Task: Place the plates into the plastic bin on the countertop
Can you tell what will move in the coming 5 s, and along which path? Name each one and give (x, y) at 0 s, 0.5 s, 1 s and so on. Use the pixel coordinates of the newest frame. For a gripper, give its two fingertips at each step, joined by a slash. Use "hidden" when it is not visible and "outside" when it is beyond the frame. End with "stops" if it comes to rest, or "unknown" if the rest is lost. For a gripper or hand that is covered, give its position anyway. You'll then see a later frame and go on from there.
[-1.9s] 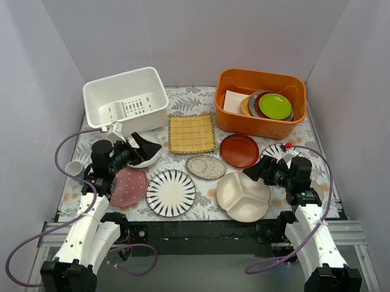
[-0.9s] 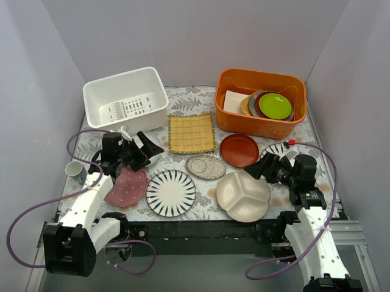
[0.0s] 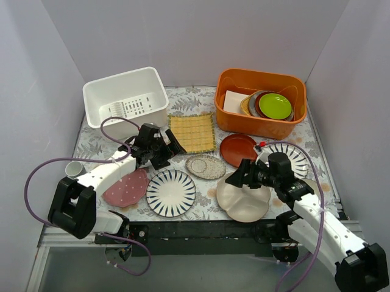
robot's left gripper: (170, 163)/(185, 151) (172, 164)/(187, 151) (174, 163)/(186, 150) (174, 162)/(185, 149) (178, 158)/(187, 147) (177, 158)/(182, 150) (175, 157)/(179, 150) (177, 154)/(179, 152) (176, 155)/(177, 154) (176, 150)/(177, 149) (169, 154)/(176, 144)
robot's right gripper: (226, 179)/(239, 180) (219, 178)/(232, 179) (218, 177)/(231, 177) (218, 175)/(231, 175) stops

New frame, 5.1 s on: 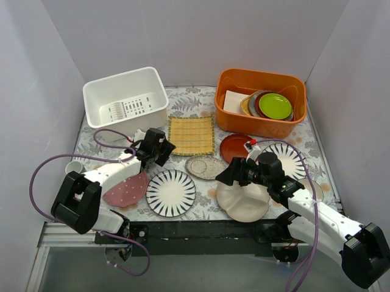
yellow woven square plate: (191, 136) (191, 136) (193, 133) (194, 131) (192, 135) (191, 137) (186, 143) (185, 147) (185, 151) stops
robot's left gripper: (168, 156)/(173, 147) (165, 160)/(171, 152) (169, 154)/(173, 149) (173, 147)/(175, 145) (170, 150)/(171, 148) (169, 150)/(171, 148) (166, 153)/(167, 151) (162, 158)/(163, 156) stops
robot's right gripper: (216, 177)/(228, 176) (216, 178)/(228, 177) (216, 179)/(228, 178) (215, 179)/(227, 178) (214, 180)/(226, 179) (212, 180)/(222, 180) (212, 180)/(221, 181) (210, 176)/(217, 181) (207, 169)/(214, 175) (205, 167)/(212, 175) (200, 165)/(204, 172)

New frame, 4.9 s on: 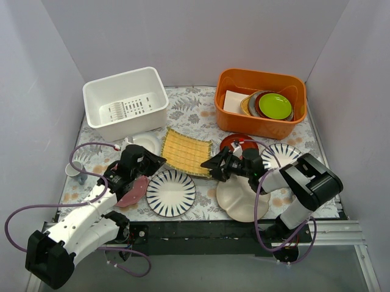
yellow woven square plate: (186, 153) (186, 147) (185, 148) (183, 154) (181, 156) (181, 155) (182, 154) (183, 152) (177, 139) (164, 114) (141, 99)
robot's left gripper: (164, 161)/(165, 159) (162, 161)/(164, 159) (159, 163)/(164, 158) (152, 166)/(165, 153) (155, 162)/(166, 153) (162, 151)/(163, 150) (164, 151)/(165, 150) (165, 147)/(166, 146) (162, 134)/(163, 133) (148, 109)/(149, 107) (124, 97)/(125, 95)
robot's right gripper: (201, 164)/(206, 173) (201, 168)/(201, 169) (202, 166)/(202, 166) (205, 169)/(205, 169) (204, 173)/(204, 173) (204, 170)/(204, 170) (204, 168)/(206, 171) (209, 166)/(212, 170) (215, 164)/(219, 167) (215, 167)/(219, 170) (215, 168)/(219, 171)

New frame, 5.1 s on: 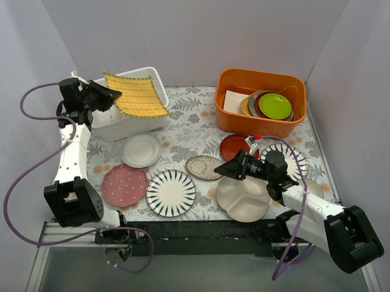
yellow woven square plate: (136, 96) (134, 92) (131, 89) (129, 89) (130, 95) (128, 99) (126, 105) (124, 107) stops
robot's left gripper: (120, 94)/(120, 92) (111, 87)/(112, 85) (111, 84)/(112, 82) (113, 86)/(114, 84) (115, 92)/(116, 90) (115, 95)/(116, 93) (113, 105)/(118, 95) (104, 104)/(115, 91) (104, 104)/(117, 91) (110, 94)/(126, 81) (130, 96)/(149, 87)

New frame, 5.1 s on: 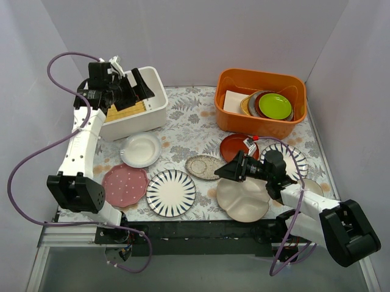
white plate with blue stripes: (171, 193) (171, 193) (171, 193) (171, 193) (170, 193) (169, 194) (170, 195) (177, 195) (186, 188) (189, 187) (191, 185)
robot's left gripper: (134, 103)/(153, 94) (145, 138)/(162, 129) (143, 168)/(161, 158) (142, 183)/(159, 172) (142, 190)/(159, 179) (142, 193)/(159, 181) (142, 193)/(159, 181) (142, 192)/(159, 181) (145, 194)/(162, 182) (147, 193)/(163, 182) (153, 191)/(169, 180)
robot's right gripper: (215, 171)/(219, 174) (215, 173)/(221, 175) (197, 179)/(206, 177) (194, 187)/(206, 185) (192, 192)/(203, 191) (189, 192)/(196, 191) (191, 191)/(191, 191) (199, 187)/(199, 187) (208, 182)/(208, 182) (210, 180)/(210, 180) (214, 180)/(214, 180)

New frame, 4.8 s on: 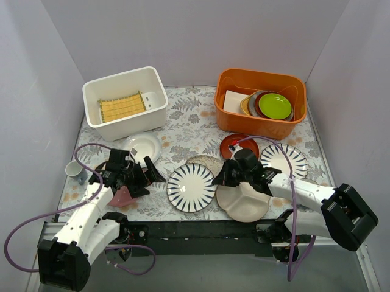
white plate with blue stripes: (191, 187) (191, 183) (191, 179) (196, 177) (195, 177) (194, 177) (194, 174) (195, 168) (196, 163) (194, 147) (191, 127)
robot's left gripper: (149, 192)/(165, 180) (159, 192)/(175, 181) (167, 187)/(182, 177) (180, 178)/(181, 177) (181, 179)/(183, 177) (178, 178)/(180, 177) (176, 178)/(177, 177) (177, 174)/(178, 172) (181, 164)/(183, 163) (186, 152)/(188, 151) (188, 133)/(190, 132)
robot's right gripper: (213, 182)/(213, 182) (214, 178)/(214, 178) (214, 176)/(214, 176) (216, 177)/(216, 177) (215, 177)/(217, 178) (212, 174)/(216, 177) (214, 171)/(219, 175) (216, 171)/(223, 175) stops

